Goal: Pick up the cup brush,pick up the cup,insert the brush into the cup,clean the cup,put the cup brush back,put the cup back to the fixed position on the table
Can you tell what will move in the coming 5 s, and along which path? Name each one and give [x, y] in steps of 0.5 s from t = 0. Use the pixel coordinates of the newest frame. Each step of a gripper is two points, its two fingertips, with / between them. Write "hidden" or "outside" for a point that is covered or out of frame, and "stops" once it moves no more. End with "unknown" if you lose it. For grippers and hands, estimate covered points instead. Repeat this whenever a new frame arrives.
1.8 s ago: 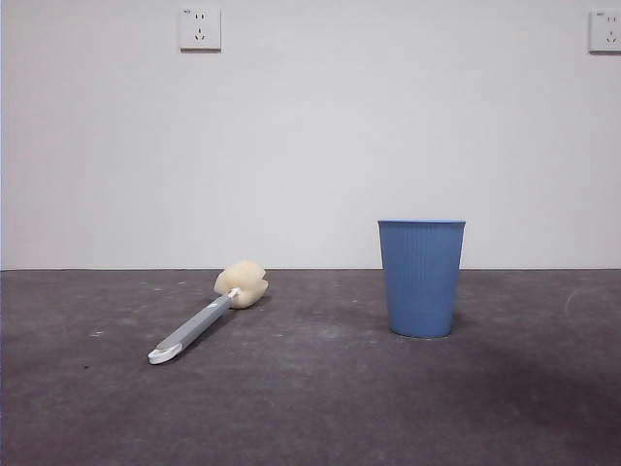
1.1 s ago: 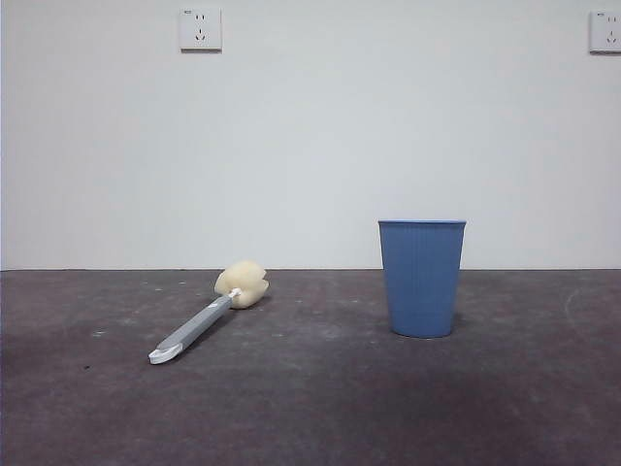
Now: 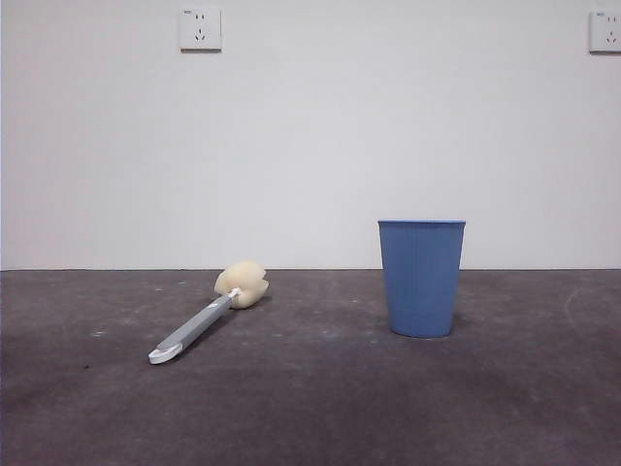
cup brush with sponge head: [213, 308] [213, 308] [213, 308] [213, 308] [220, 308] [207, 194] [174, 84] [149, 72] [151, 77] [156, 76] [161, 95]
blue ribbed plastic cup: [421, 277] [421, 277] [421, 277] [421, 277] [421, 277] [421, 277] [421, 277] [421, 277] [421, 277] [420, 276] [422, 250]
left gripper: outside [82, 230]/[174, 206] [115, 288]/[205, 283] [144, 335]/[209, 341] [160, 341]/[191, 348] [142, 220]/[161, 225] [98, 103]/[114, 107] [63, 87]/[77, 89] [58, 92]/[73, 92] [60, 92]/[76, 92] [41, 108]/[54, 109]
right gripper: outside outside outside outside outside outside [451, 149]/[540, 193] [402, 234]/[491, 252] [383, 254]/[463, 265] [375, 261]/[443, 269] [383, 244]/[446, 244]

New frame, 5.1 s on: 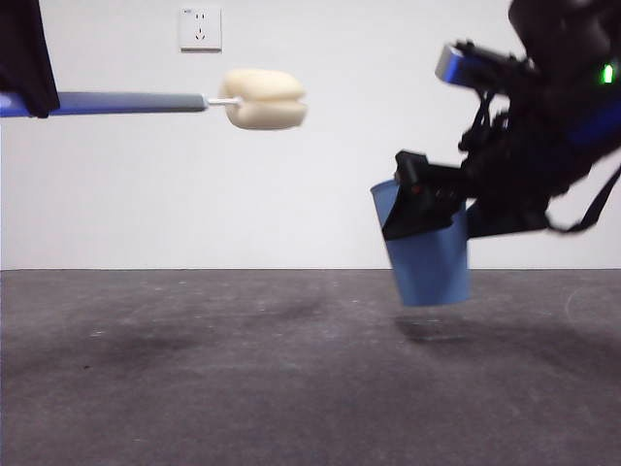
cup brush with sponge head: [163, 102] [205, 153] [248, 205] [285, 238] [272, 235] [261, 227] [300, 242] [219, 219] [202, 173] [219, 256] [229, 309]
blue ribbed plastic cup: [424, 239] [477, 235] [478, 231] [465, 233] [485, 234] [497, 231] [469, 227] [538, 198] [563, 65] [560, 32] [540, 26]
left gripper: [34, 115]/[47, 116] [14, 157]/[23, 158] [65, 207]/[62, 211] [132, 243]/[124, 249] [108, 237]/[100, 244] [88, 230]/[81, 237] [157, 253]/[148, 260] [64, 219]/[57, 225] [122, 191]/[137, 196] [160, 285]/[181, 291] [176, 345]/[217, 347]
right gripper: [384, 236]/[449, 233] [455, 266]/[475, 225] [471, 283]/[469, 223] [467, 295]/[457, 227] [486, 295]/[472, 227] [497, 291]/[481, 225] [472, 292]/[459, 222] [527, 245]/[530, 188] [523, 81]/[580, 55] [506, 25]/[592, 16] [482, 4]/[579, 9]

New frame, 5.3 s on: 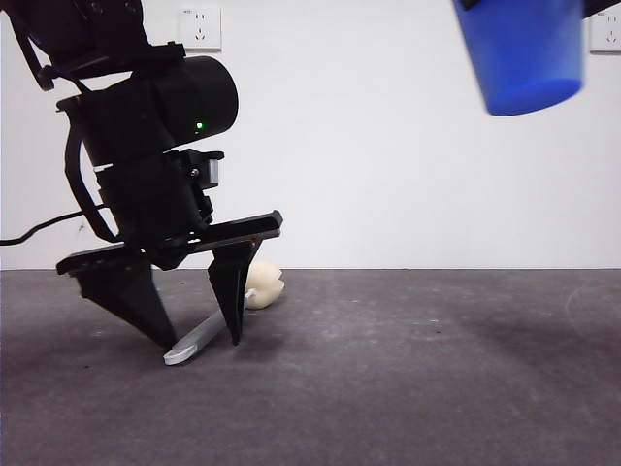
blue ribbed plastic cup: [520, 33] [441, 162] [429, 247] [422, 277] stops
left gripper: [173, 349]/[236, 344] [148, 196]/[210, 182] [86, 93]/[145, 63] [78, 71]/[137, 37] [71, 75]/[130, 41] [60, 80]/[113, 47] [80, 66]/[102, 41] [83, 55]/[94, 50] outside outside outside
right gripper: [465, 8]/[558, 19] [394, 157]/[471, 167] [388, 239]/[455, 244] [383, 269]/[446, 272] [388, 283]/[462, 287] [452, 160]/[524, 185] [535, 0]/[580, 54] [543, 0]/[580, 46] stops

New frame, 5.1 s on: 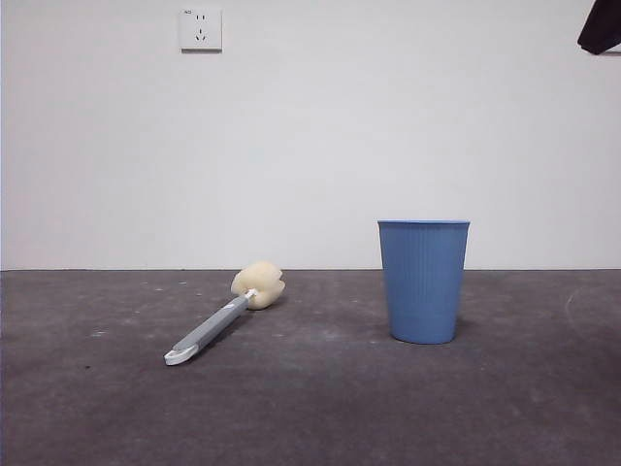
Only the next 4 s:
right gripper: [543, 0]/[580, 46] [543, 0]/[580, 46] [543, 0]/[580, 46] [548, 0]/[583, 37] [563, 0]/[594, 7] outside outside outside outside

